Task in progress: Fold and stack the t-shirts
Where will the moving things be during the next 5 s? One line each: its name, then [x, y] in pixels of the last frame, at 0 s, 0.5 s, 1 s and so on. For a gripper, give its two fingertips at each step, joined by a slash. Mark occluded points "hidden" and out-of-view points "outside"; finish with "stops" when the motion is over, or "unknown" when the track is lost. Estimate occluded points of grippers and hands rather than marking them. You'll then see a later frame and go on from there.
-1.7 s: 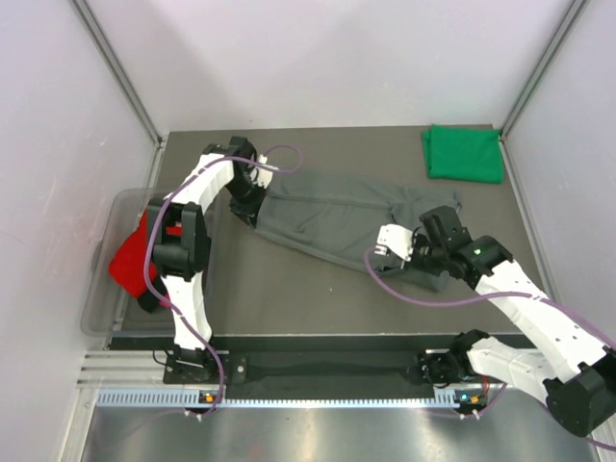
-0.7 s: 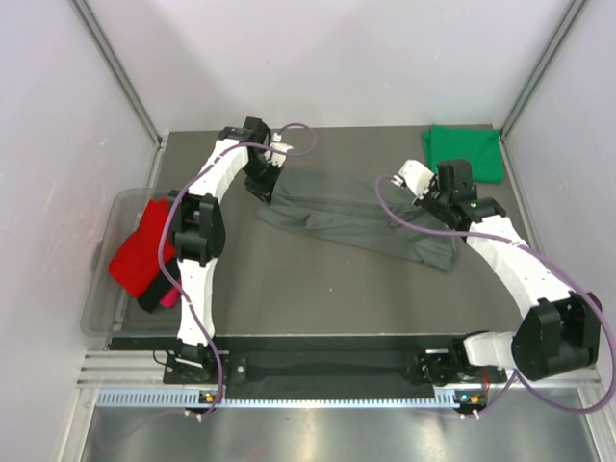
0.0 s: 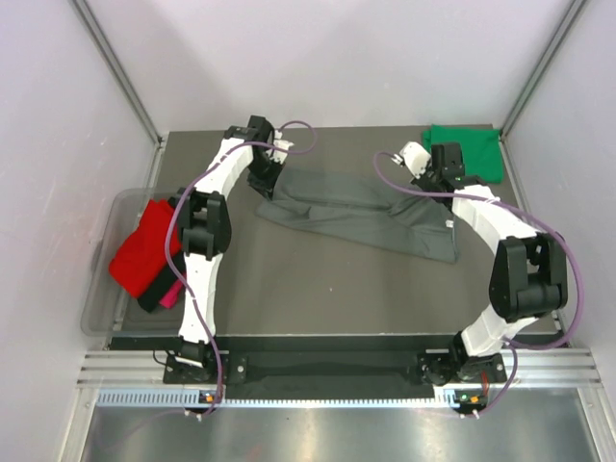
robot's left gripper: [270, 200]/[270, 200] [266, 193]/[270, 195] [262, 184]/[268, 187] [274, 208]/[274, 208] [280, 199]/[280, 199] [271, 196]/[272, 196] [268, 203]/[268, 203] [265, 206]/[265, 206] [271, 182]/[271, 182] [260, 186]/[264, 187] [269, 224]/[269, 224]
robot's right gripper: [440, 186]/[440, 186] [438, 180]/[439, 180] [437, 178]/[444, 173] [425, 209]/[430, 206] [423, 216]/[427, 213] [432, 218]/[438, 214] [439, 207]/[447, 205] [429, 215]/[436, 213] stops

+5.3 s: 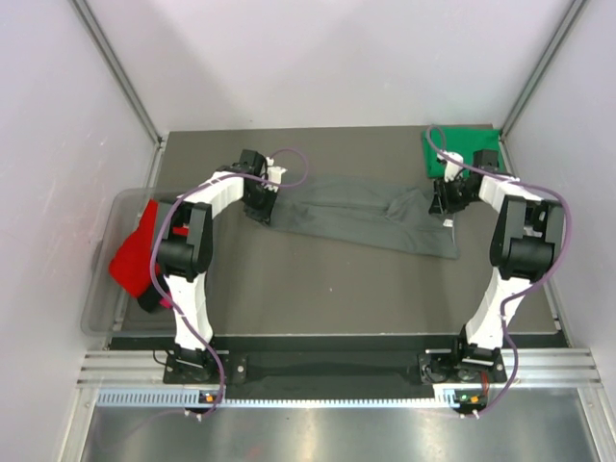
gray t-shirt: [364, 214] [364, 214] [364, 214] [364, 214] [364, 214] [364, 214] [363, 214] [361, 216] [356, 218] [347, 218] [341, 217]
robot's left gripper: [269, 225]/[269, 225] [269, 225]/[269, 225] [268, 224]/[272, 226] [258, 208]/[267, 214] [255, 215]/[264, 221] [252, 221]/[259, 225] [258, 223]/[258, 223] [256, 236]/[256, 236] [252, 245]/[252, 245] [244, 254]/[244, 254] [241, 265]/[241, 265]
robot's right gripper: [430, 212]/[436, 210] [436, 211]/[436, 211] [438, 211]/[442, 210] [449, 195]/[456, 192] [451, 224]/[459, 220] [450, 233]/[458, 230] [455, 222]/[463, 220] [452, 220]/[460, 218] [453, 220]/[453, 220] [436, 204]/[436, 204] [416, 190]/[416, 190]

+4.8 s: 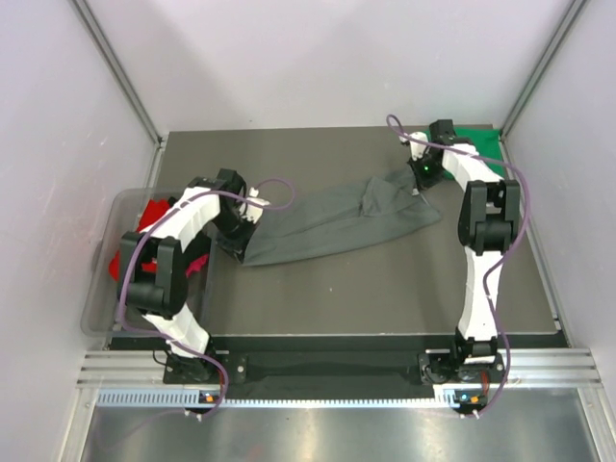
robot's left gripper: [242, 263]/[242, 263] [250, 272]/[250, 272] [278, 289]/[282, 294] [293, 296]/[298, 306] [292, 285]/[298, 296] [297, 297]/[299, 301] [296, 302]/[296, 303] [296, 303]/[296, 303] [295, 292]/[297, 303] [289, 302]/[289, 302] [298, 306]/[298, 306]
robot's right gripper: [419, 191]/[419, 191] [410, 176]/[410, 176] [397, 161]/[397, 161] [387, 151]/[387, 151] stops

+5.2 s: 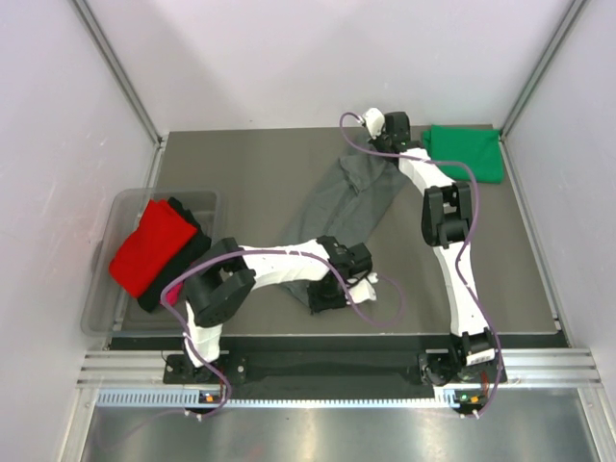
gray t-shirt: [343, 218] [343, 219] [344, 221] [345, 222] [345, 222] [345, 222] [345, 222] [346, 218] [351, 202] [353, 196] [353, 194]
robot's left gripper: [312, 314]/[312, 314] [337, 326]/[337, 326] [351, 317]/[351, 318] [362, 267]/[366, 288] [280, 253]/[295, 257] [280, 288]/[296, 287] [290, 292]/[298, 290] [295, 288]/[295, 288] [306, 242]/[306, 242] [317, 214]/[317, 214] [321, 198]/[321, 198]
robot's right gripper: [385, 148]/[385, 148] [374, 142]/[374, 142] [366, 135]/[367, 135] [379, 113]/[399, 101] [372, 246]/[385, 246] [363, 297]/[374, 304] [349, 305]/[358, 310] [360, 301]/[360, 301] [379, 261]/[379, 261] [387, 226]/[387, 227] [385, 214]/[385, 214]

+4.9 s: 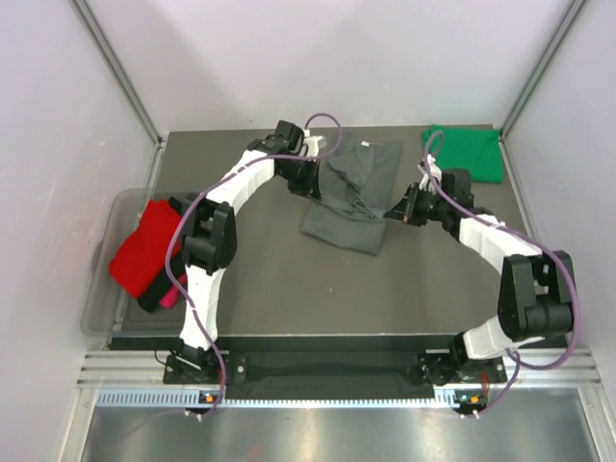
robot's left gripper: [320, 201]/[320, 201] [322, 197]/[322, 197] [301, 198]/[324, 201] [289, 226]/[305, 223] [298, 236]/[311, 231] [303, 236]/[313, 231] [307, 235]/[311, 233] [309, 236]/[309, 236] [314, 220]/[314, 220] [314, 220]/[314, 220] [319, 208]/[319, 208]
robot's right gripper: [386, 215]/[386, 215] [384, 209]/[384, 209] [383, 210]/[392, 212] [381, 241]/[389, 245] [372, 250]/[380, 254] [369, 245]/[376, 249] [369, 244]/[375, 248] [371, 243]/[371, 243] [380, 229]/[380, 229] [387, 235]/[387, 235] [390, 228]/[390, 228]

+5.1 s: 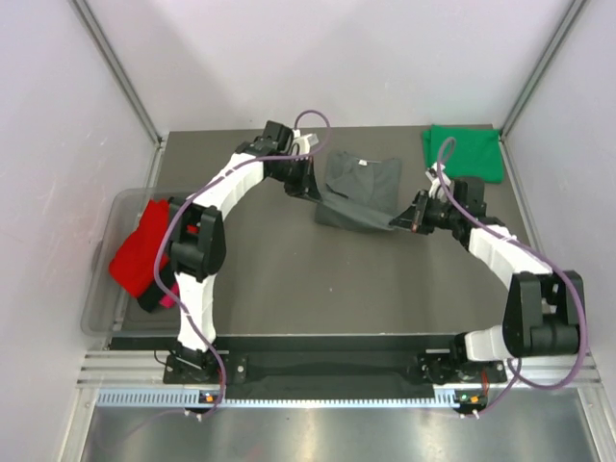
gray t-shirt: [359, 192] [359, 189] [359, 185] [359, 185] [359, 185] [359, 185] [357, 186] [367, 184] [403, 169] [437, 147] [450, 143]
robot's left gripper: [321, 201]/[321, 201] [329, 171]/[329, 171] [326, 159]/[333, 160] [315, 153]/[330, 156] [324, 170]/[333, 168] [326, 181]/[334, 177] [326, 184]/[334, 180] [319, 186]/[327, 182] [311, 177]/[320, 175] [309, 181]/[318, 179] [317, 185]/[327, 185]
robot's right gripper: [391, 223]/[391, 223] [395, 185]/[395, 185] [391, 169]/[391, 169] [401, 161]/[413, 163] [397, 184]/[409, 186] [384, 184]/[394, 189] [372, 188]/[379, 193] [387, 188]/[388, 188] [420, 161]/[421, 161] [450, 133]/[452, 133] [469, 133]/[471, 133]

